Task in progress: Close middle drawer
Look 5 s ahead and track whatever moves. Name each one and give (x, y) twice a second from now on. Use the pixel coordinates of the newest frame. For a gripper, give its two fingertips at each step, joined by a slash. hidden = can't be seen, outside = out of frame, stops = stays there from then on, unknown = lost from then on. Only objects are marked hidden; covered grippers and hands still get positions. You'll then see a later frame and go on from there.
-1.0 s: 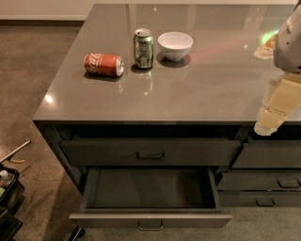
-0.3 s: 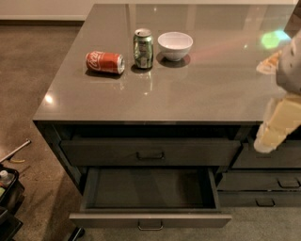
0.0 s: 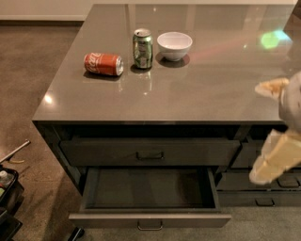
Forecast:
dark gray drawer with metal handle: (150, 198) (150, 198) (150, 198) (150, 198) (150, 198) (150, 198) (150, 198) (150, 198) (150, 198) (150, 190) (150, 180)
robot gripper: (257, 88)/(255, 179) (237, 131)/(225, 216) (206, 178)/(188, 239) (200, 193)/(188, 234) (194, 208)/(189, 227) (190, 218)/(189, 222) (187, 220)/(186, 223) (185, 222)/(184, 226) (182, 225)/(182, 228) (173, 210)/(172, 213) (171, 203)/(170, 206)

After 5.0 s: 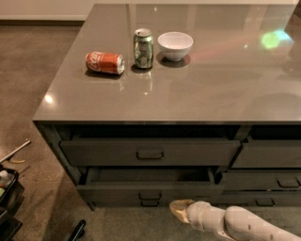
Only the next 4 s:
dark gray drawer with metal handle: (150, 180) (150, 176) (150, 175) stops
robot gripper: (171, 203)/(170, 206) (164, 192)/(163, 196) (161, 187)/(161, 190) (161, 184)/(160, 187) (161, 183)/(160, 185) (171, 193)/(170, 196) (179, 197)/(174, 201) (185, 198)/(176, 205) (192, 199)/(178, 208)

